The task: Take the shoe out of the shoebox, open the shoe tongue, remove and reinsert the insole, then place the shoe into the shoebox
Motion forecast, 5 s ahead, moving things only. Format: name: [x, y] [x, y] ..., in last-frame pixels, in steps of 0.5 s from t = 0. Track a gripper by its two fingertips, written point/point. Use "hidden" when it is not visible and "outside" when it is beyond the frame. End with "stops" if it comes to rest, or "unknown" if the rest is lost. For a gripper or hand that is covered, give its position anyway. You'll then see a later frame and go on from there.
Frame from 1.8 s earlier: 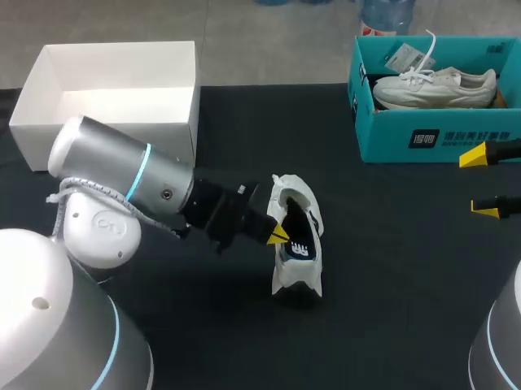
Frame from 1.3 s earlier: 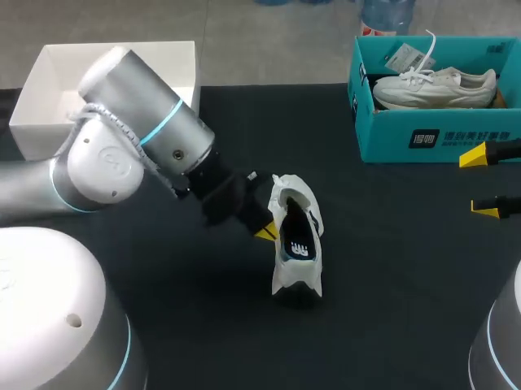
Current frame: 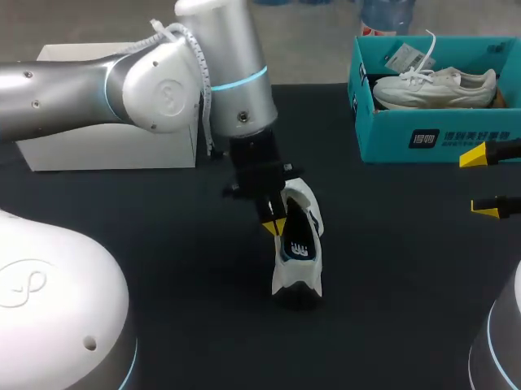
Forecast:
robot's left gripper: [278, 234]/[278, 234] [287, 239]/[287, 239] [289, 243]/[289, 244] [296, 250]/[295, 250] [294, 257]/[293, 257] [294, 260]/[293, 260] [298, 270]/[298, 270] [300, 258]/[299, 258] [303, 257]/[302, 257] [303, 254]/[303, 254] [298, 270]/[297, 270]

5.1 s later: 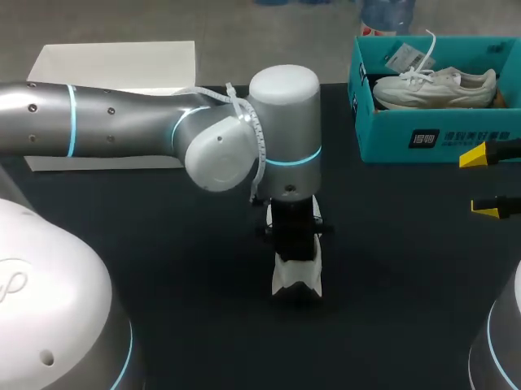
robot's left gripper: [297, 270]/[297, 270] [302, 241]/[302, 241] [300, 228]/[295, 229] [312, 228]/[277, 232] [316, 219]/[274, 224] [317, 208]/[275, 214] [305, 183]/[277, 189] [285, 182]/[284, 183] [282, 198]/[282, 198] [286, 195]/[285, 195] [290, 205]/[290, 205]

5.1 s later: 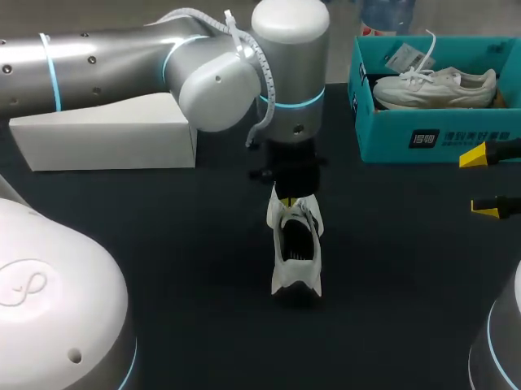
robot's left gripper: [289, 204]/[288, 204] [289, 213]/[288, 214] [287, 213]/[286, 213] [285, 220]/[285, 220] [289, 221]/[288, 221] [291, 233]/[287, 247] [295, 240]/[291, 277] [296, 253]/[295, 291] [298, 259]/[300, 296] [300, 266]/[300, 300] [298, 284]/[298, 291]

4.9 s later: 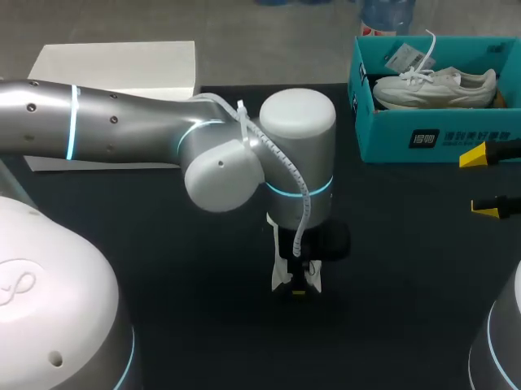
white sneaker with black N logo: [296, 237] [304, 213] [311, 189] [318, 165] [313, 154] [311, 139] [265, 106] [215, 84] [168, 64] [130, 53] [93, 42]
robot's left gripper: [299, 281]/[299, 293] [298, 272]/[297, 279] [301, 246]/[300, 252] [310, 217]/[308, 223] [304, 207]/[302, 214] [295, 194]/[293, 201] [249, 160]/[246, 167] [199, 134]/[196, 140] [154, 109]/[152, 114] [115, 93]/[113, 98] [78, 84]/[76, 89]

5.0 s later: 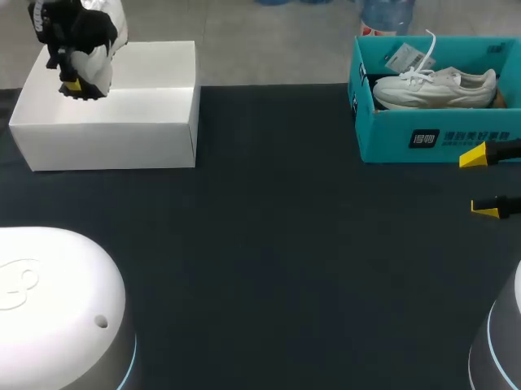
white sneaker with black N logo: [93, 42] [74, 42] [60, 41] [63, 43] [69, 48] [81, 58] [88, 64] [90, 67] [96, 80] [95, 81] [101, 97]
robot's left gripper: [78, 84]/[76, 89] [48, 82]/[46, 86] [42, 84]/[40, 89] [42, 84]/[40, 89] [36, 84]/[31, 88] [25, 83]/[19, 86] [25, 78]/[18, 79] [25, 75]/[17, 76] [25, 77]/[18, 76] [33, 81]/[25, 80] [39, 99]/[32, 98]

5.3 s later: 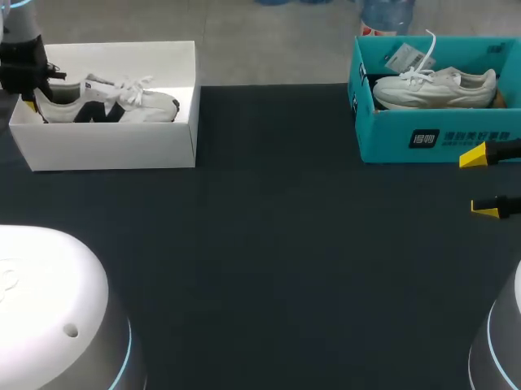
white sneaker with black N logo: [105, 110] [111, 122] [116, 129] stops
robot's left gripper: [46, 111]/[39, 111] [53, 126]/[47, 126] [59, 134]/[52, 134] [64, 136]/[48, 135] [67, 114]/[30, 115] [56, 89]/[15, 92] [54, 72]/[12, 76] stops
robot's right gripper: [460, 166]/[471, 205] [460, 166]/[471, 205] [460, 166]/[471, 205] [460, 166]/[471, 205] [460, 166]/[471, 205] [460, 166]/[471, 205] [460, 166]/[471, 205] [460, 166]/[471, 205] [492, 147]/[515, 178] [506, 116]/outside [502, 98]/outside

